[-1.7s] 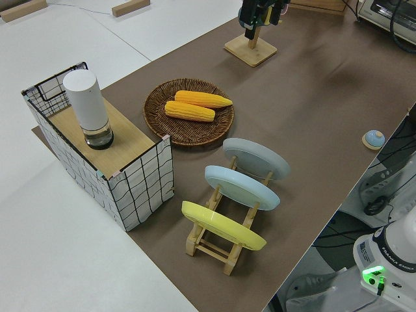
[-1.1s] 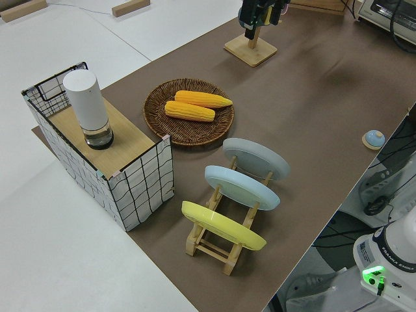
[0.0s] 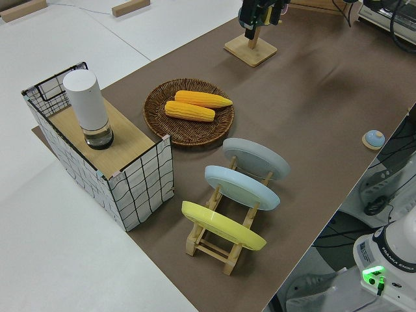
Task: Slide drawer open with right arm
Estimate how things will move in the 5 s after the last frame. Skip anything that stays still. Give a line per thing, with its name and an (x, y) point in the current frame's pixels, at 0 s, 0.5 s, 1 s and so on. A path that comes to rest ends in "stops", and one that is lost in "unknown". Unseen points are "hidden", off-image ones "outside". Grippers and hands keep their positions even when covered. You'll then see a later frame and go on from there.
wooden drawer: hidden hidden (325, 1) (328, 2) (331, 3) (334, 3) stops

